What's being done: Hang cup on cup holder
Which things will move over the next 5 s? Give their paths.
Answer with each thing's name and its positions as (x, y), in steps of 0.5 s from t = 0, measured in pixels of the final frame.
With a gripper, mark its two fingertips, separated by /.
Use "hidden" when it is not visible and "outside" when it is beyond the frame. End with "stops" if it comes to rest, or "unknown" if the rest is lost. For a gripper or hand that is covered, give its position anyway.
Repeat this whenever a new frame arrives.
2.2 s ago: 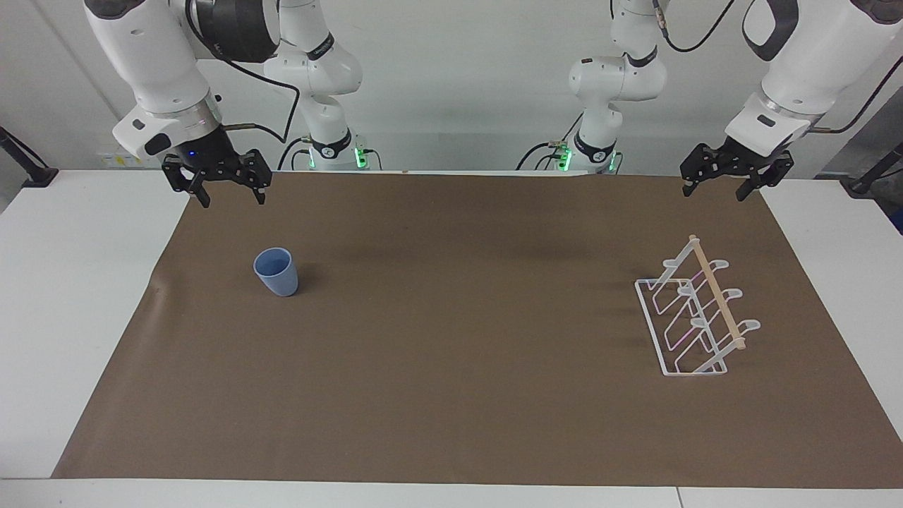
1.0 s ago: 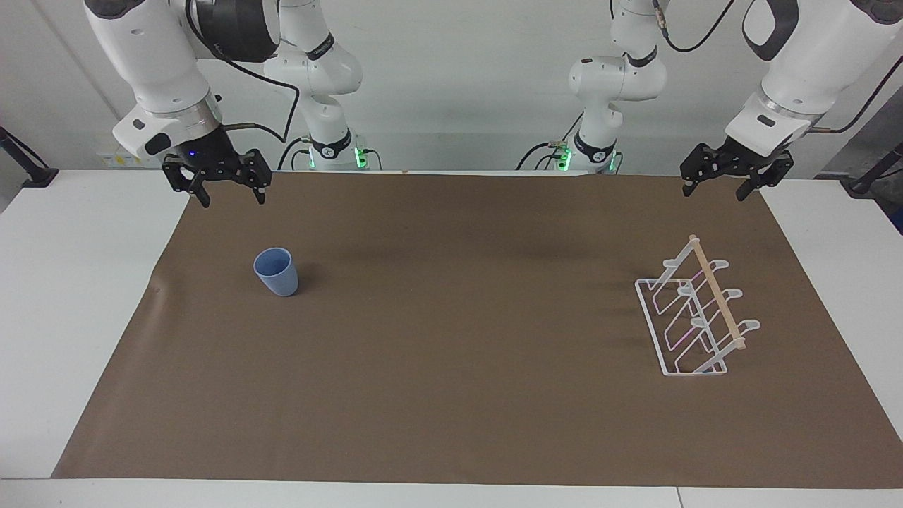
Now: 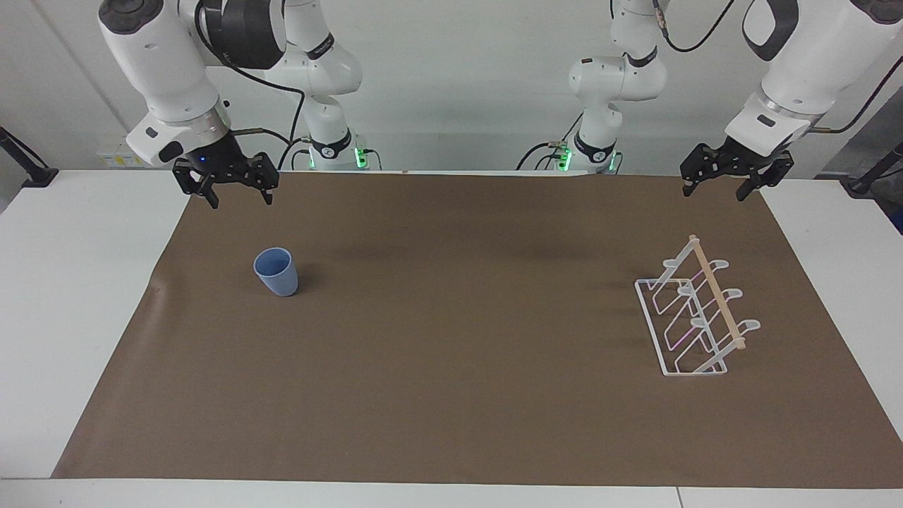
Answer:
blue plastic cup: (277, 271) (277, 271) (277, 271) (277, 271) (278, 271) (279, 270) (280, 268) (280, 269) (276, 265) (267, 262) (251, 250)
robot's right gripper: (218, 205)/(268, 202) (260, 217)/(304, 212) (272, 234)/(313, 229) (275, 249)/(315, 245) (277, 254)/(316, 250) (277, 258)/(316, 254) (272, 259)/(309, 255) (282, 260)/(302, 258) (290, 260)/(293, 260) (289, 261)/(292, 261) (264, 246)/(267, 246)

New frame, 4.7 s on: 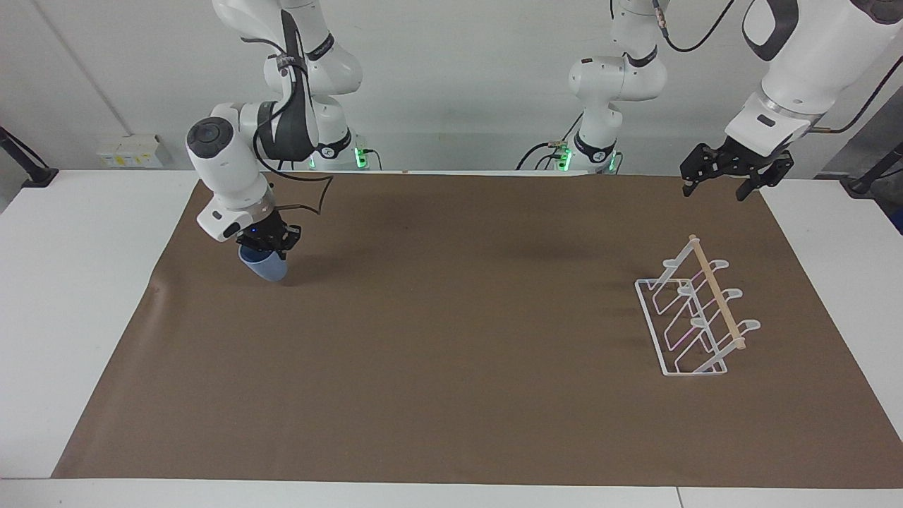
blue plastic cup: (262, 261) (243, 241) (236, 233) (258, 228) (335, 216) (412, 200) (479, 185) (520, 175) (527, 166) (534, 166) (535, 167)
robot's left gripper: (689, 191)/(739, 195) (689, 191)/(739, 195) (687, 191)/(737, 195) (685, 181)/(735, 185) (675, 179)/(725, 187) (642, 166)/(685, 193) (615, 153)/(641, 192) (600, 150)/(615, 189) (583, 152)/(596, 190) (557, 150)/(565, 187) (551, 153)/(559, 188)
robot's right gripper: (281, 258)/(284, 258) (260, 235)/(263, 235) (257, 227)/(260, 227) (271, 222)/(274, 221) (362, 204)/(365, 203) (434, 186)/(436, 185) (490, 172)/(493, 171) (532, 166)/(534, 166) (533, 166)/(534, 166) (542, 168)/(544, 169) (543, 169)/(544, 170)

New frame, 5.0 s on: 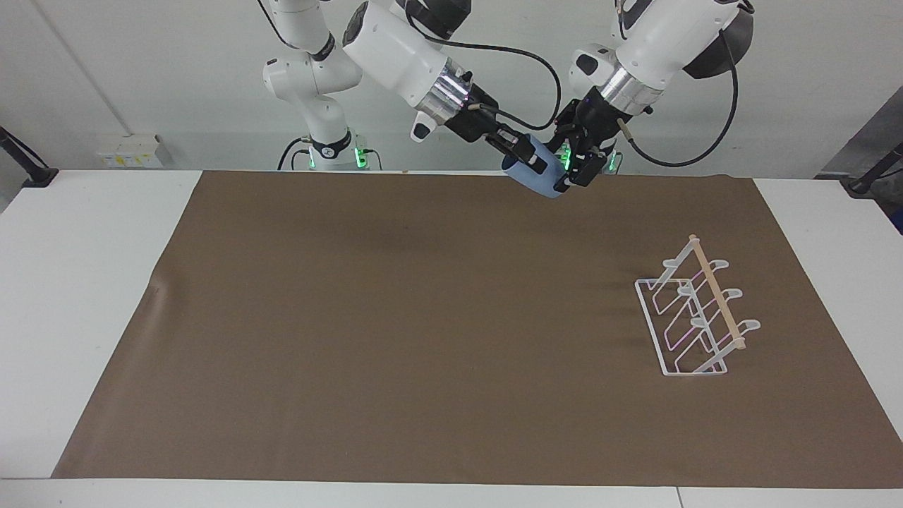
blue plastic cup: (535, 167) (535, 167) (535, 167) (533, 168) (536, 172) (565, 184) (602, 197) (647, 214) (671, 237) (686, 257) (709, 281)
robot's left gripper: (550, 153)/(559, 188) (543, 155)/(553, 190) (543, 161)/(552, 190) (543, 161)/(552, 190) (545, 163)/(554, 191) (564, 172)/(574, 200) (616, 190)/(629, 215) (663, 196)/(678, 220) (673, 214)/(690, 237) (698, 239)/(716, 264) (717, 256)/(734, 281)
robot's right gripper: (543, 169)/(544, 170) (542, 169)/(544, 170) (542, 170)/(544, 170) (541, 170)/(544, 171) (535, 167)/(548, 171) (535, 166)/(548, 171) (535, 166)/(548, 171) (535, 171)/(545, 171) (491, 202)/(503, 198) (412, 221)/(429, 217) (306, 216)/(323, 215)

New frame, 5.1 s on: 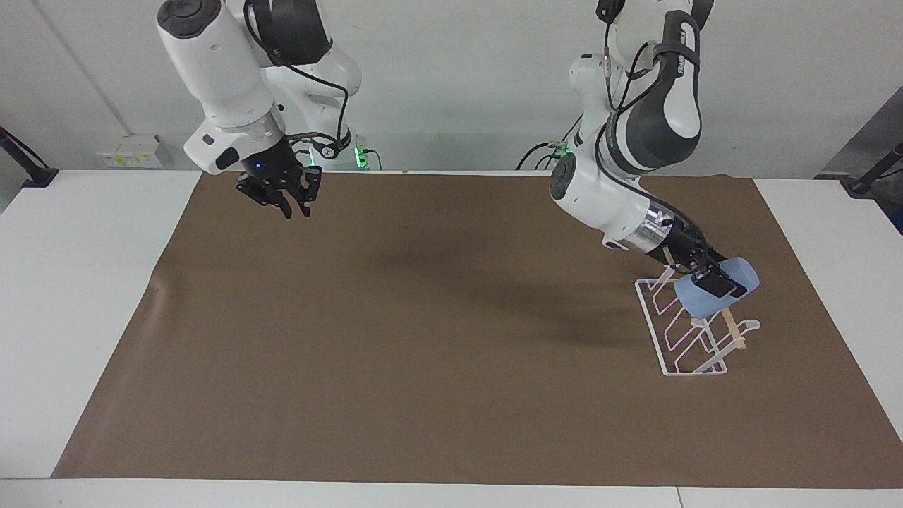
blue plastic cup: (715, 288) (731, 306) (735, 312) (724, 312) (712, 318) (677, 335) stops
robot's left gripper: (725, 264)/(741, 291) (739, 281)/(753, 309) (743, 286)/(758, 314) (733, 288)/(747, 315) (730, 285)/(747, 315) (729, 276)/(750, 309) (734, 231)/(775, 255) (735, 195)/(788, 214) (708, 184)/(763, 195) (675, 189)/(725, 189) (674, 187)/(724, 188)
robot's right gripper: (291, 215)/(308, 214) (248, 213)/(272, 212) (219, 211)/(267, 208) (203, 212)/(255, 210) (207, 211)/(261, 212) (214, 212)/(266, 211) stops

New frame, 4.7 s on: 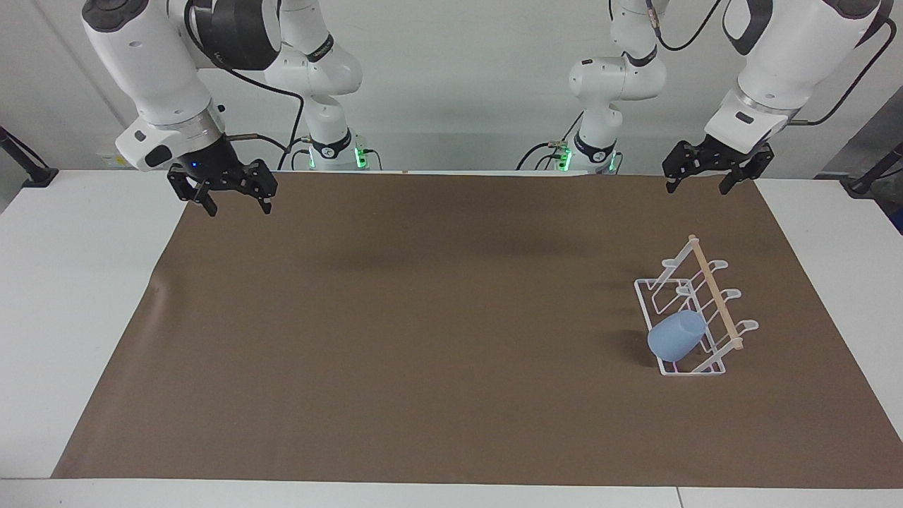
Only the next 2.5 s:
robot's left gripper: (673, 188)/(722, 189) (673, 184)/(723, 185) (666, 182)/(716, 184) (679, 183)/(728, 184) (693, 184)/(741, 184) (703, 182)/(752, 185)

